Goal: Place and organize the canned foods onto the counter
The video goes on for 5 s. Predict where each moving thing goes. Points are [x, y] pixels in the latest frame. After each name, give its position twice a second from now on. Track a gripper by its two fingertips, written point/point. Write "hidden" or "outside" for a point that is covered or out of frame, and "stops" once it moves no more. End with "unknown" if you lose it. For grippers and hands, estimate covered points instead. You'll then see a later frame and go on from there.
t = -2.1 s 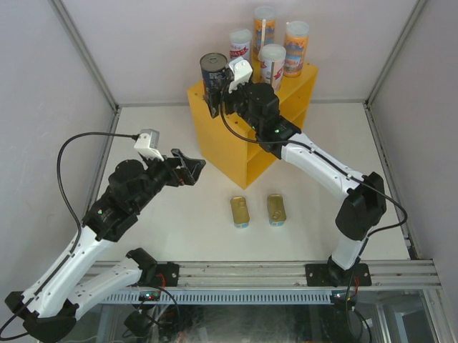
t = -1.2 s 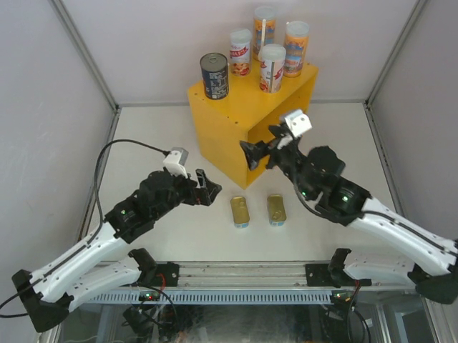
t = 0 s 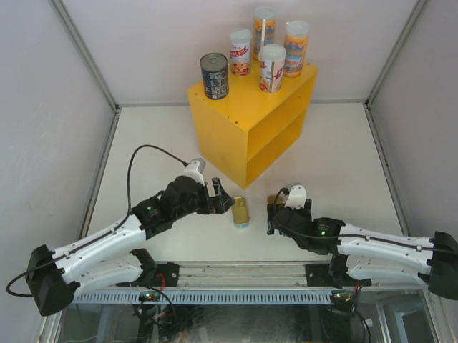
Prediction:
blue rectangular can with gold lid: [276, 209] [276, 209] [276, 209] [276, 210] [277, 210] [277, 208] [277, 203] [279, 192] [279, 173] [278, 158] [274, 137]
robot's right gripper: [270, 220]/[294, 216] [267, 220]/[290, 217] [268, 216]/[286, 214] [270, 217]/[284, 215] [272, 215]/[286, 213] [274, 214]/[288, 211] [274, 208]/[288, 205] [274, 199]/[289, 196] [276, 182]/[291, 177] [276, 167]/[292, 162] [273, 148]/[290, 142]

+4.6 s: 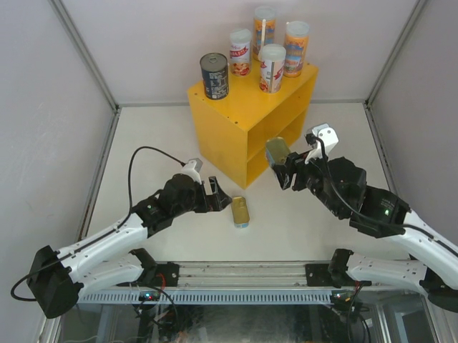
blue rectangular can with gold lid: [278, 154] [273, 130] [260, 108] [257, 104] [256, 101] [254, 97] stops
robot's right gripper: [275, 164]/[291, 158] [270, 140]/[287, 134] [258, 115]/[274, 108] [255, 109]/[269, 102] [256, 103]/[268, 96] [253, 100]/[264, 93] [251, 98]/[263, 91] [250, 98]/[266, 87] [254, 95]/[271, 83] [264, 139]/[284, 124] [250, 209]/[270, 198]

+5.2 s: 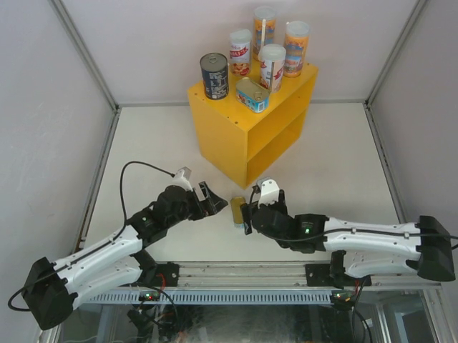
blue rectangular can with gold lid: [240, 212] [240, 212] [239, 211] [238, 211] [244, 216] [249, 219] [242, 209] [237, 193] [235, 172] [235, 152] [235, 133]
robot's left gripper: [209, 207]/[226, 202] [206, 208]/[223, 203] [202, 211]/[219, 205] [200, 213]/[217, 207] [201, 208]/[218, 202] [204, 207]/[221, 201] [204, 207]/[221, 201] [204, 206]/[219, 199] [206, 199]/[222, 194] [217, 172]/[233, 168] [224, 158]/[238, 155]
robot's right gripper: [244, 217]/[267, 207] [230, 227]/[253, 217] [229, 227]/[251, 218] [234, 220]/[247, 215] [239, 220]/[251, 212] [245, 223]/[256, 215] [237, 214]/[249, 205] [234, 200]/[246, 190] [232, 171]/[245, 161] [226, 146]/[238, 138] [228, 129]/[240, 121]

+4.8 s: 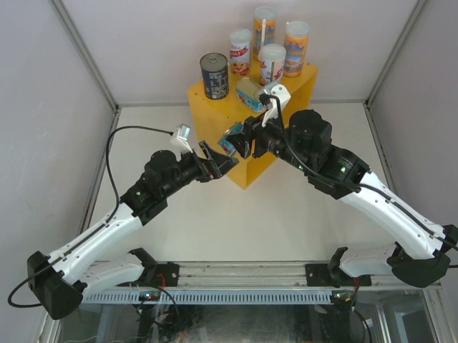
blue rectangular can with gold lid: [235, 139] [237, 120] [241, 103] [238, 104] [237, 105] [238, 105] [242, 104] [241, 105] stops
robot's left gripper: [223, 164]/[237, 160] [225, 148]/[239, 144] [220, 148]/[235, 143] [218, 148]/[233, 142] [218, 153]/[233, 147] stops
robot's right gripper: [228, 136]/[240, 128] [229, 117]/[241, 110] [237, 93]/[249, 87] [234, 99]/[245, 92] [238, 107]/[248, 100] [240, 111]/[250, 104] [247, 111]/[256, 104] [244, 115]/[252, 107] [242, 121]/[253, 111] [242, 122]/[254, 111] [247, 122]/[260, 110]

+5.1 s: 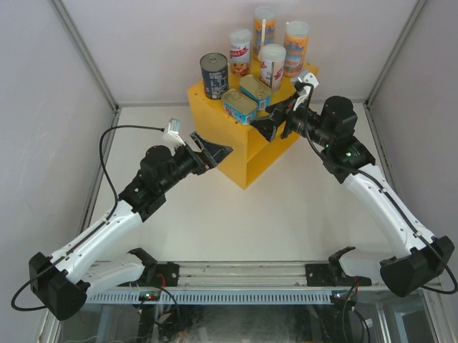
robot's right gripper: [250, 121]/[264, 109] [255, 98]/[274, 90] [253, 96]/[273, 90] [254, 97]/[273, 91] [258, 95]/[276, 89] [256, 97]/[272, 91] [258, 97]/[271, 92] [260, 98]/[271, 92] [261, 99]/[272, 93] [260, 101]/[272, 94] [260, 106]/[274, 98]

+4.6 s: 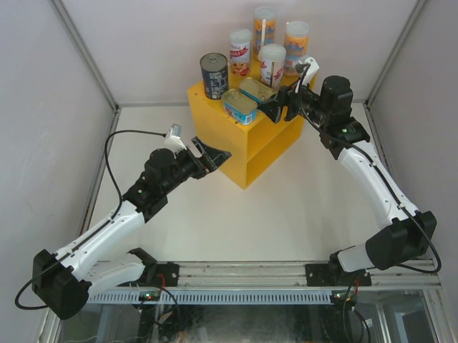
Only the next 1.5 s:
robot's left gripper: [216, 161]/[229, 153] [215, 161]/[229, 153] [199, 161]/[215, 155] [159, 186]/[178, 178]
robot's right gripper: [259, 105]/[272, 97] [262, 107]/[276, 98] [281, 120]/[301, 113] [319, 158]/[347, 167]

